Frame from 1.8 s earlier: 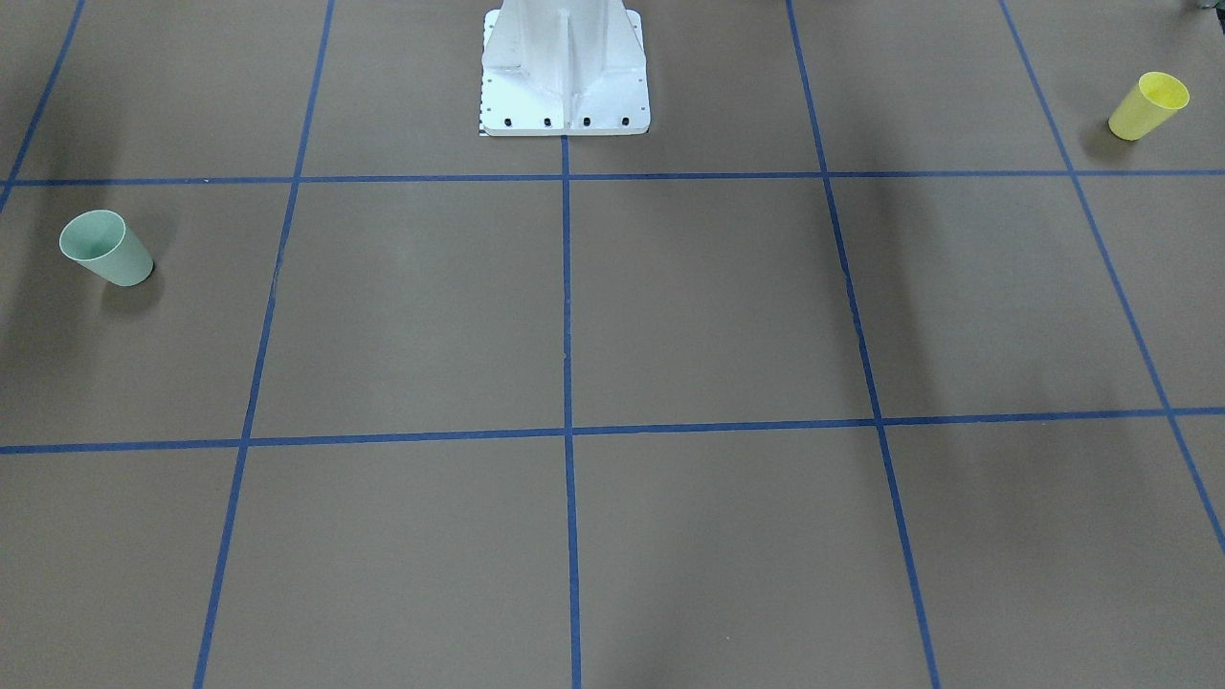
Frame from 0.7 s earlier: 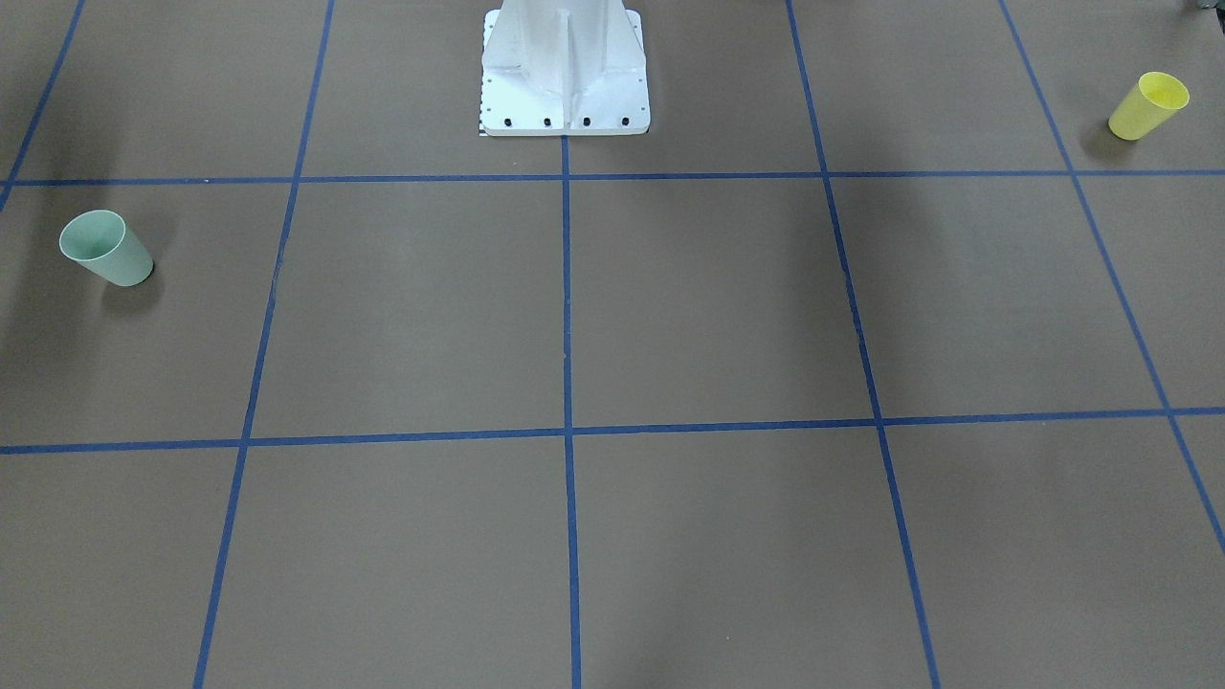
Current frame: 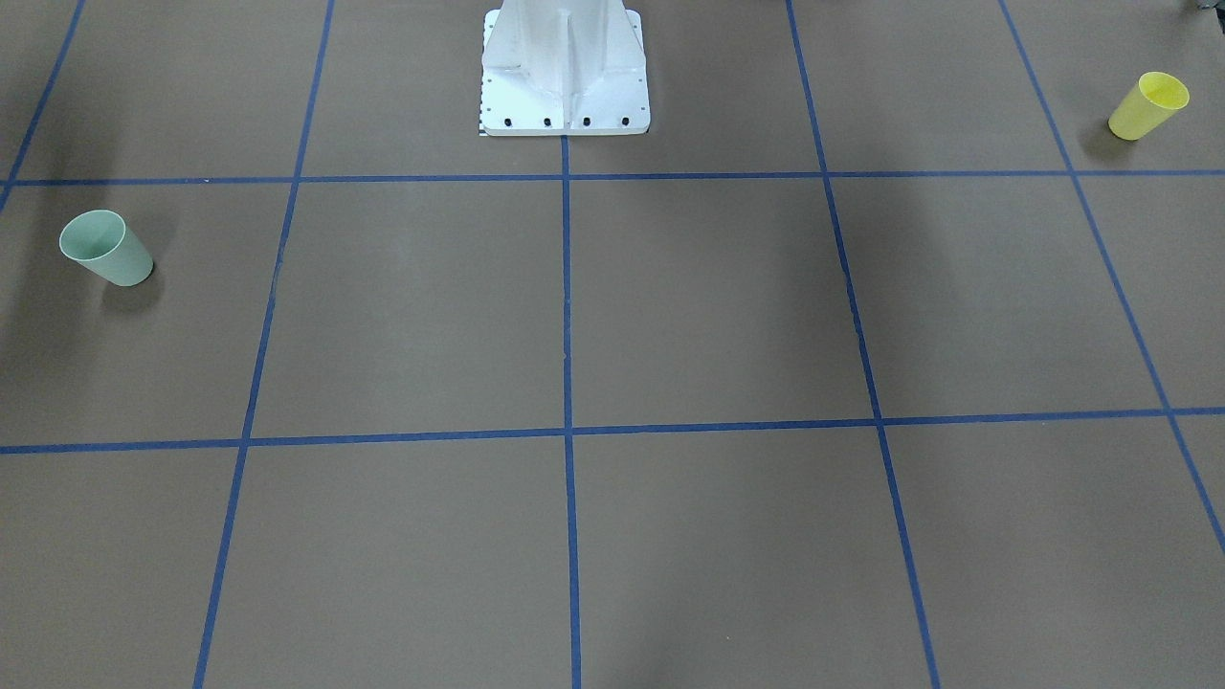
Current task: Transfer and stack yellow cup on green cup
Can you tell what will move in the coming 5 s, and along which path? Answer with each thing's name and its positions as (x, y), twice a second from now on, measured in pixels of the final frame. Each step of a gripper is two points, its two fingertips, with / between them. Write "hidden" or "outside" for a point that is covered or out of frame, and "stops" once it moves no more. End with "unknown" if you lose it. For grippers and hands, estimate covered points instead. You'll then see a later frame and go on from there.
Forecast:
robot's left gripper: outside outside outside outside outside outside outside outside (1216, 64)/outside (1174, 77)/(1220, 120) (1147, 101)/(1194, 136)

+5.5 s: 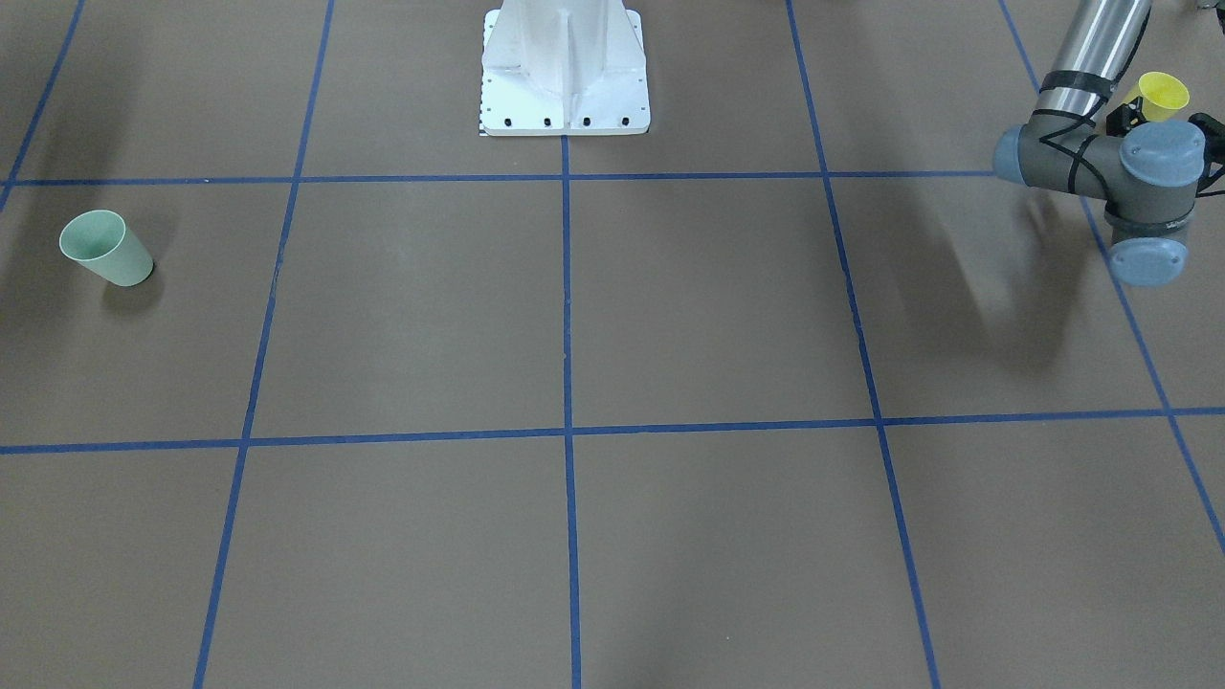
robot's left gripper: (1136, 100)/(1183, 130) (1127, 94)/(1173, 122) (1128, 96)/(1174, 120) (1133, 95)/(1181, 115) (1127, 93)/(1175, 111) (1132, 93)/(1166, 108) (1152, 87)/(1183, 109) outside outside outside outside

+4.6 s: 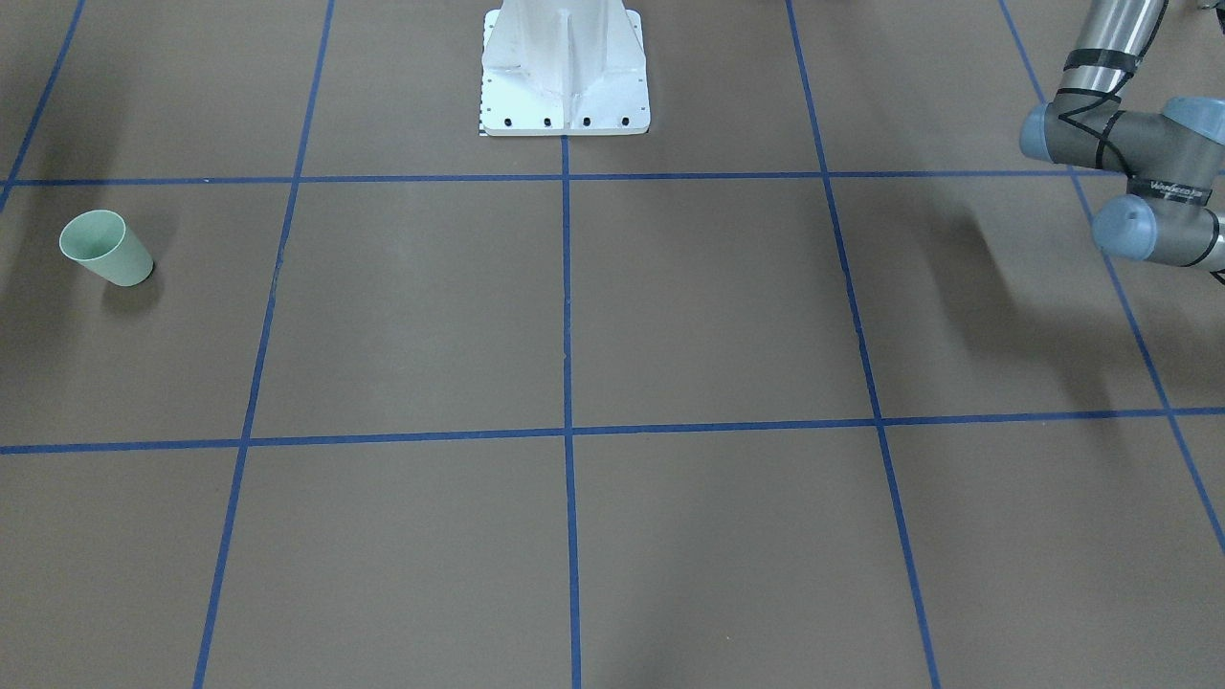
yellow cup: hidden hidden hidden (1161, 357) (992, 308) (823, 260) (689, 222) (662, 216) (634, 210) (620, 210) (620, 215)
robot's left gripper: outside outside outside (1221, 381)/(1165, 385) (1006, 360)/(949, 335) (796, 311)/(758, 268) (676, 250)/(659, 201) (637, 244)/(625, 196) (627, 243)/(615, 196) (621, 242)/(611, 197) (624, 248)/(615, 209)
robot's right gripper: outside outside outside outside outside outside outside outside (189, 210)/(119, 254) (396, 190)/(321, 227) (529, 172)/(455, 203)

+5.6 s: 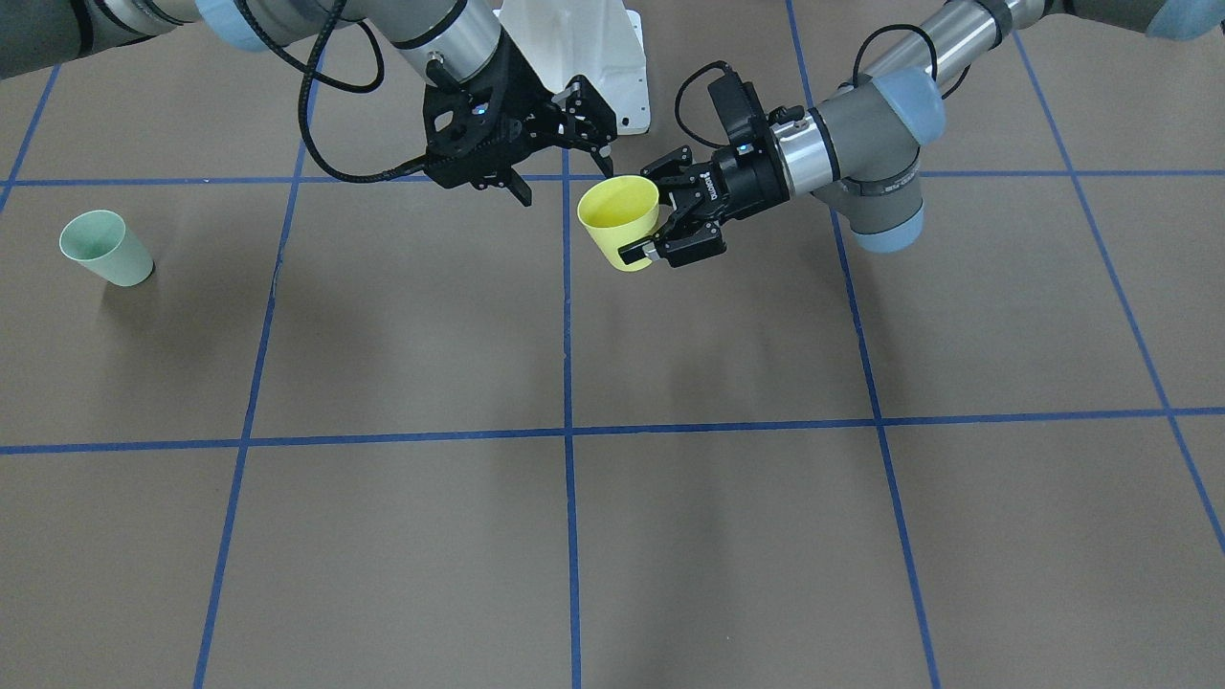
yellow cup: (620, 222) (622, 224) (624, 226) (627, 229) (630, 232) (632, 234) (632, 235) (632, 235) (631, 235) (630, 234) (588, 247)
robot's right gripper: (606, 173)/(531, 200) (612, 201)/(536, 224) (624, 221)/(547, 241) (633, 230)/(557, 250) (642, 195)/(564, 221) (622, 204)/(543, 220) (626, 213)/(546, 222) (625, 220)/(549, 228) (611, 225)/(565, 229) (598, 227)/(591, 228) (594, 229)/(590, 230)

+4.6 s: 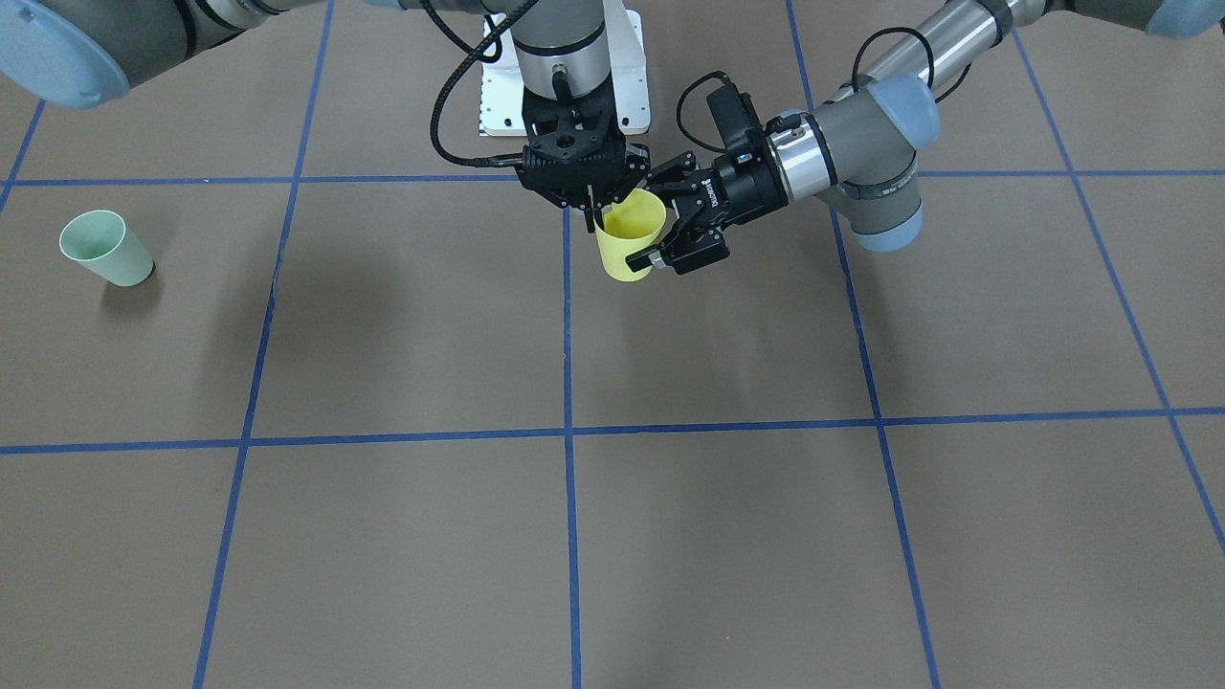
yellow cup: (630, 234) (570, 253) (511, 272) (396, 312) (285, 349) (248, 349) (211, 350) (173, 310) (134, 270) (101, 236) (82, 222)
robot's left gripper: (630, 261)/(620, 219) (636, 263)/(623, 209) (642, 274)/(626, 221) (668, 320)/(638, 269) (792, 405)/(739, 359) (1002, 474)/(925, 436) (1200, 455)/(1108, 424) outside outside outside outside
robot's right gripper: (598, 228)/(592, 229) (588, 230)/(584, 230) (494, 255)/(491, 255) (350, 315)/(346, 315) (244, 344)/(239, 344) (198, 349)/(194, 349) (169, 346)/(165, 346) (126, 325)/(122, 325) (77, 294)/(73, 295) (52, 225)/(48, 226) (34, 199)/(31, 200)

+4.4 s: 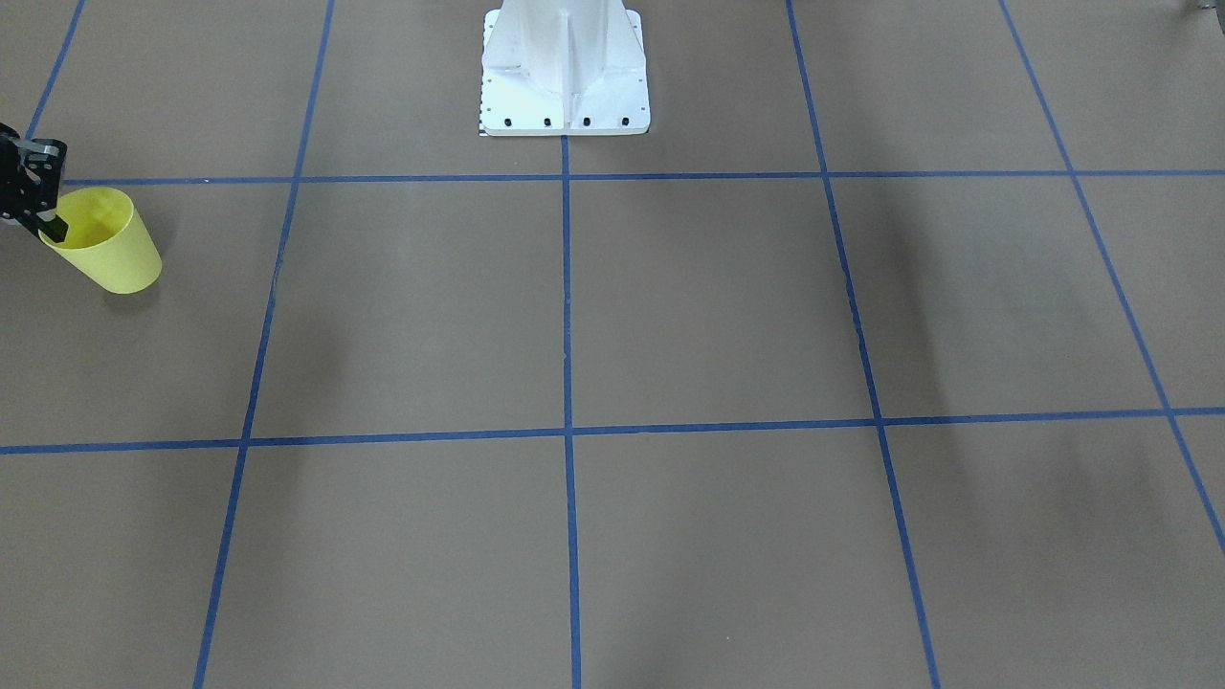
yellow cup: (105, 239) (86, 225) (69, 213) (75, 220) (80, 227) (91, 237) stops
robot's right gripper: (60, 240)/(56, 240) (35, 202)/(31, 202) (29, 212)/(26, 213) (25, 209)/(22, 210) (23, 214)/(18, 215) (42, 211)/outside outside outside outside stops

